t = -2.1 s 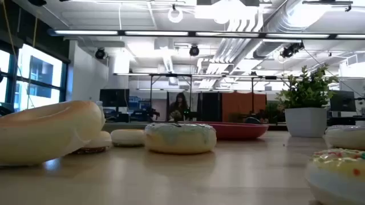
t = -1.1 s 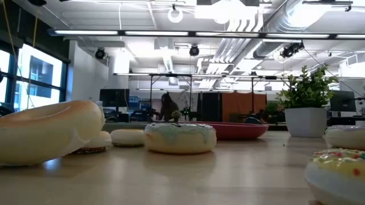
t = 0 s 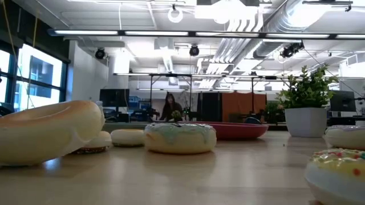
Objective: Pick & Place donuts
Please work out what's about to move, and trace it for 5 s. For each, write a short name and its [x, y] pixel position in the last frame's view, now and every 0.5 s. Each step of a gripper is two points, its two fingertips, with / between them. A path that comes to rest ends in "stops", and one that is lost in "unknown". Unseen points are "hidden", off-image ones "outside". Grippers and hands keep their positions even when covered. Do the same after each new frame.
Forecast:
purple iced donut: [352, 138] [352, 138] [352, 138] [352, 138] [352, 138] [351, 138] [351, 138] [340, 124] [288, 74] [254, 88] [241, 100]
robot's right gripper: outside outside outside/[278, 5] outside/[341, 10] outside outside outside outside [274, 70]/[276, 71] [248, 87]/[249, 88] [238, 114]/[240, 115]

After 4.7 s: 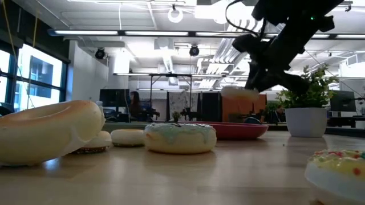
purple iced donut: [240, 94] [242, 104] [244, 114] [243, 117] [236, 107] [230, 99] [226, 95] [222, 91] [233, 106] [245, 124] [249, 127]
red plate: [222, 130] [225, 130] [227, 130] [229, 130] stops
robot's left gripper: outside outside outside outside outside outside [195, 42]/[195, 42] [219, 60]/[219, 60] [223, 88]/[223, 88] [218, 95]/[218, 95] [190, 73]/[190, 73]
robot's right gripper: [243, 100]/[245, 101] [238, 119]/[240, 121] [238, 120]/[246, 125] [238, 117]/[248, 123] [229, 96]/[239, 103] [232, 99]/[241, 104] [231, 98]/[240, 103] [225, 94]/[235, 100] [218, 88]/[228, 96] [222, 91]/[242, 104] [229, 64]/[244, 84]

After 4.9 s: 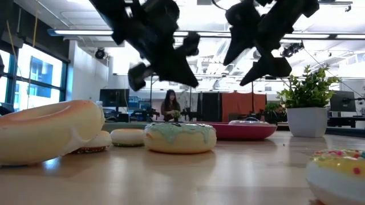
light blue iced donut: [180, 138] [180, 138] [180, 138] [180, 138] [180, 138] [181, 138] [181, 131] [183, 112] [201, 109] [216, 108] [219, 117]
robot's left gripper: [195, 83]/[195, 83] [154, 50]/[154, 50] [124, 43]/[124, 43] [99, 51]/[99, 51] [91, 48]/[91, 48] [91, 50]/[91, 50] [95, 52]/[95, 52] [95, 53]/[95, 53] [116, 30]/[116, 30] [119, 29]/[119, 29] [118, 34]/[118, 34]
robot's right gripper: [225, 67]/[240, 85] [239, 51]/[254, 77] [222, 68]/[242, 98] [199, 82]/[227, 104] [184, 109]/[215, 126] [180, 128]/[214, 145] [197, 140]/[217, 148] [197, 90]/[199, 92] [216, 92]/[219, 93] [222, 112]/[225, 112] [231, 119]/[242, 117]

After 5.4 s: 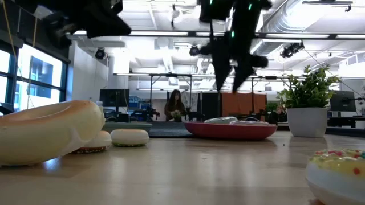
large white iced donut: [42, 134] [42, 134] [42, 134] [42, 134] [41, 129] [67, 95] [116, 72] [170, 93] [224, 115] [212, 126] [199, 137]
chocolate sprinkled mini donut: [88, 142] [88, 142] [88, 142] [88, 142] [93, 142] [104, 143] [111, 144] stops
robot's left gripper: [127, 30]/[127, 30] [41, 7]/[41, 7] outside outside [11, 123]/[11, 123] [66, 95]/[66, 95] [127, 19]/[127, 19] [129, 5]/[129, 5] [124, 12]/[124, 12] stops
robot's right gripper: [216, 90]/[230, 92] [147, 52]/[167, 80] [84, 65]/[122, 107] [66, 98]/[107, 138] [50, 83]/[87, 126] [81, 69]/[88, 79] [152, 52]/[152, 53] [205, 72]/[207, 74] [227, 86]/[229, 90] [215, 78]/[224, 90] [198, 126]/[221, 143]

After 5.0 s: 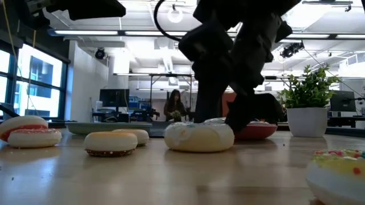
large white iced donut: [199, 137] [201, 135] [187, 132] [182, 103] [215, 96] [214, 116] [213, 120] stops
robot's left gripper: [123, 10]/[123, 10] [120, 18]/[120, 18] [122, 19]/[122, 19] [122, 19]/[122, 19] [121, 19]/[121, 19] [121, 19]/[121, 19] [121, 19]/[121, 19] [121, 19]/[121, 19] [106, 4]/[106, 4] [101, 2]/[101, 2] [97, 1]/[97, 1]
robot's right gripper: [198, 126]/[221, 143] [204, 130]/[220, 142] [207, 141]/[217, 149] [188, 86]/[189, 87] [226, 92]/[227, 93] [213, 113]/[216, 114] [213, 114]/[227, 119] [205, 84]/[219, 88] [218, 39]/[221, 58] outside/[320, 78] outside/[321, 153]

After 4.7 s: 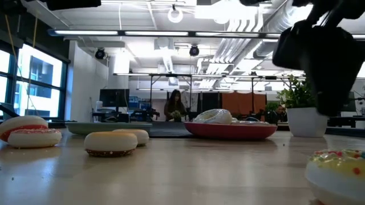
yellow sprinkled mini donut: [349, 179] [349, 179] [347, 178] [339, 178] [291, 166] [208, 100] [174, 91] [154, 100] [133, 109] [131, 121] [132, 126]
robot's left gripper: [99, 1]/[99, 1] [97, 3]/[97, 3] [97, 3]/[97, 3] [96, 4]/[96, 4] [94, 3]/[94, 3] [90, 2]/[90, 2] outside outside outside stops
robot's right gripper: outside/[338, 115] outside/[322, 155] outside outside/[348, 189] [320, 157]/[304, 168] [210, 99]/[213, 104] [148, 69]/[151, 72] [128, 88]/[132, 91] [135, 108]/[138, 110] [133, 118]/[138, 121] [139, 113]/[147, 115]

